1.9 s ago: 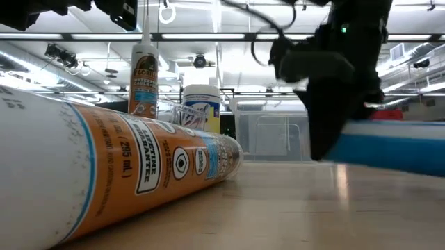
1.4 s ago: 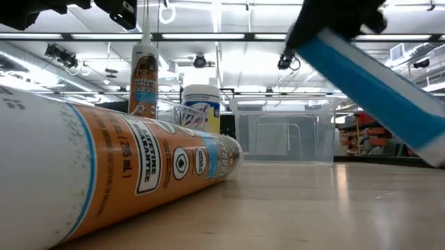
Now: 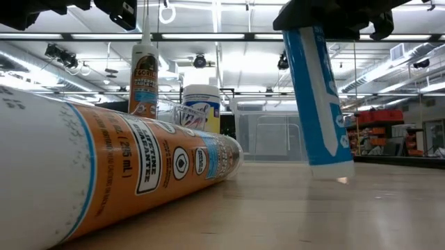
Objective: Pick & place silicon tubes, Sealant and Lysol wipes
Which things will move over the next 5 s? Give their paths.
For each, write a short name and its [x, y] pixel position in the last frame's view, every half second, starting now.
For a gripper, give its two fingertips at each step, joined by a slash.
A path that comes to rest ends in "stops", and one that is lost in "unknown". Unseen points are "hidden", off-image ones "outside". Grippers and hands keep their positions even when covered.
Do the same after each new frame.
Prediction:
blue silicone sealant tube: [317, 92] [319, 91] [321, 90] [323, 88] [325, 87] [325, 87] [325, 87] [325, 87] [325, 87] [325, 87] [320, 86]
robot's left gripper: outside outside outside outside outside outside [114, 19]/[100, 9] [114, 34]/[100, 26] [115, 40]/[103, 31] stops
robot's right gripper: [276, 26]/[295, 34] [276, 25]/[297, 34] [281, 27]/[300, 35] [285, 22]/[304, 31] outside/[314, 10] outside outside outside outside outside/[321, 28] outside/[323, 32]

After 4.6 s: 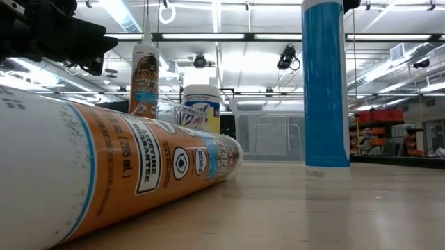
blue silicone sealant tube: [325, 87] [318, 86] [314, 86] [316, 86] [318, 87] [316, 84] [306, 60] [291, 28] [277, 25] [283, 55] [286, 93]
robot's right gripper: outside/[323, 34] outside/[319, 31] outside/[312, 29] [305, 10]/[314, 41] [309, 16]/[315, 36] [309, 17]/[314, 36] [309, 1]/[314, 19] outside outside [278, 21]/[288, 27] [276, 63]/[286, 66]

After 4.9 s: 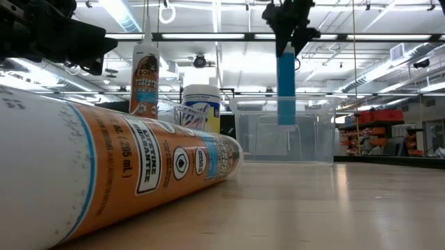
blue silicone sealant tube: [286, 89] [288, 111] [282, 115] [278, 119] stops
robot's right gripper: [278, 57]/[288, 60] [278, 80]/[288, 82] [274, 83]/[284, 86] [270, 88]/[281, 92] [269, 90]/[280, 94] [269, 81]/[280, 86] [285, 49]/[297, 55] outside/[313, 14] outside outside outside

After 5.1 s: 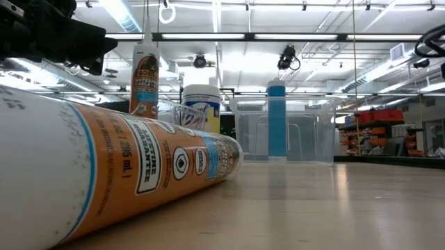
blue silicone sealant tube: hidden hidden hidden [428, 133] [398, 107] [372, 99] [371, 98] [380, 99] [369, 101] [372, 95] [383, 122]
robot's right gripper: outside outside outside [386, 134]/[409, 144] [334, 74]/[347, 87] [315, 35]/[328, 43] [313, 48]/[327, 57] [317, 48]/[330, 56] [309, 54]/[323, 59] [285, 81]/[299, 93] [316, 131]/[330, 137]

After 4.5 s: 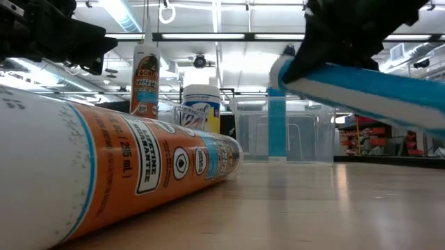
blue silicone sealant tube: [372, 95] [383, 122] [388, 145] [385, 160] [367, 155] [363, 162] [368, 162] [374, 162] [381, 162] [373, 152] [346, 128]
robot's right gripper: [285, 81]/[299, 93] [316, 131]/[330, 137] [323, 161]/[338, 162] [326, 168]/[343, 172] [297, 140]/[314, 150] [285, 145]/[307, 156] [274, 150]/[298, 161] [288, 161]/[305, 168] [289, 156]/[311, 167] [311, 161]/[338, 171] [306, 163]/[323, 169]

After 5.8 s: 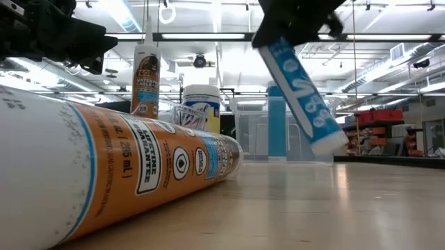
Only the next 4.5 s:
blue silicone sealant tube: [301, 90] [304, 94] [307, 98] [314, 97] [323, 94] stops
robot's right gripper: [255, 45]/[270, 48] [278, 48]/[296, 54] [278, 48]/[297, 54] [284, 38]/[304, 45] [281, 37]/[306, 46] [283, 20]/[305, 32] outside/[300, 3] outside/[299, 4] [293, 7]/[316, 28] [297, 11]/[324, 32]

